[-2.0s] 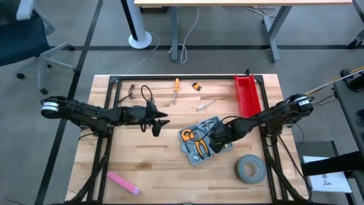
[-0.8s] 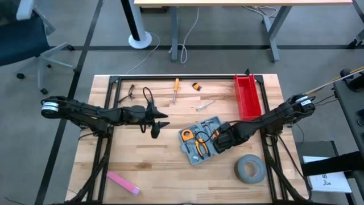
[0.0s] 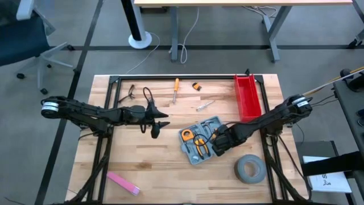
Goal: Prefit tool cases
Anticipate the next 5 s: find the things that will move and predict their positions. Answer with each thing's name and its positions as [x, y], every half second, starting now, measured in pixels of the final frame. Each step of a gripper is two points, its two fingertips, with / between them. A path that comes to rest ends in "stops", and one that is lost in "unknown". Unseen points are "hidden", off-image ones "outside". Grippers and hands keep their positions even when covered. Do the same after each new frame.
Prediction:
robot's right gripper: [225, 145]/[227, 143] [223, 147]/[228, 143] [222, 149]/[227, 145] [218, 150]/[224, 146] [216, 154]/[221, 150] [216, 155]/[221, 152] [215, 152]/[219, 149] [211, 147]/[215, 144] [211, 148]/[212, 147] [212, 149]/[212, 149] [212, 151]/[212, 151]

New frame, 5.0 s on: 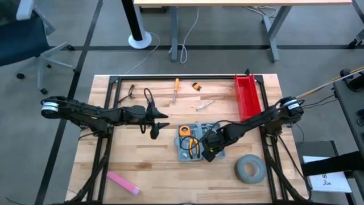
robot's right gripper: [212, 151]/[212, 151] [213, 148]/[213, 148] [215, 149]/[215, 149] [219, 149]/[219, 149] [217, 144]/[217, 144] [214, 139]/[214, 139] [213, 138]/[213, 138] [212, 138]/[212, 138] [212, 133]/[212, 133] [212, 135]/[212, 135] [208, 132]/[208, 132]

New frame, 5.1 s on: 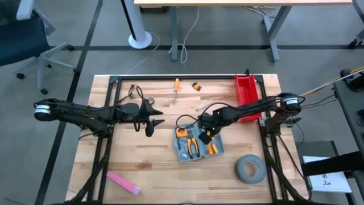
robot's right gripper: [209, 133]/[209, 133] [210, 135]/[210, 135] [208, 133]/[208, 133] [215, 135]/[215, 135] [210, 133]/[210, 133] [211, 143]/[211, 143] [218, 145]/[218, 145] [221, 141]/[221, 141] [220, 140]/[220, 140] [220, 142]/[220, 142] [219, 143]/[219, 143]

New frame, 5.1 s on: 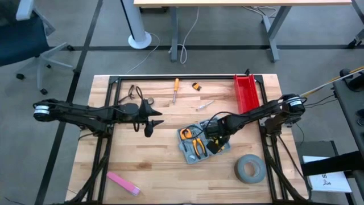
robot's right gripper: [220, 145]/[220, 145] [220, 140]/[220, 140] [222, 139]/[222, 139] [223, 137]/[223, 137] [219, 141]/[219, 141] [222, 135]/[222, 135] [224, 135]/[224, 135] [221, 137]/[221, 137] [223, 134]/[223, 134] [218, 138]/[218, 138] [221, 133]/[221, 133]

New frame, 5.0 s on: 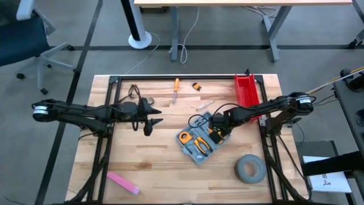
robot's left gripper: [161, 113]/[163, 120] [161, 113]/[163, 120] [162, 118]/[163, 125] [166, 131]/[166, 137] [171, 128]/[172, 134] [184, 127]/[186, 133] [188, 128]/[190, 134] [184, 133]/[188, 137] [184, 130]/[187, 134] [180, 130]/[183, 135] [181, 129]/[183, 135]
robot's right gripper: [221, 133]/[221, 133] [214, 124]/[214, 124] [211, 116]/[214, 114] [216, 118]/[220, 116] [209, 112]/[211, 109] [208, 120]/[209, 118] [216, 114]/[217, 113] [221, 117]/[222, 116] [225, 118]/[226, 117] [224, 125]/[225, 124] [222, 122]/[224, 120]

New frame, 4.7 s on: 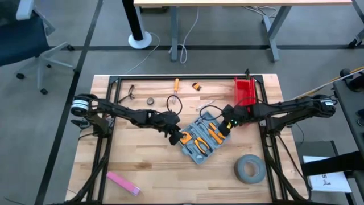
gray open tool case: [203, 138] [203, 138] [203, 138] [203, 138] [203, 138] [199, 138] [195, 139] stops
robot's left gripper: [180, 130]/[183, 135] [181, 129]/[183, 134] [175, 123]/[178, 129] [167, 111]/[171, 116] [164, 109]/[168, 114] [160, 108]/[165, 113] [155, 110]/[159, 115] stops
robot's right gripper: [222, 124]/[223, 122] [220, 122]/[221, 121] [220, 138]/[221, 135] [217, 143]/[217, 139] [216, 143]/[216, 139] [210, 145]/[209, 141] [199, 148]/[198, 145] [196, 139]/[196, 135] [205, 141]/[205, 138] [216, 142]/[215, 139] [214, 148]/[213, 145]

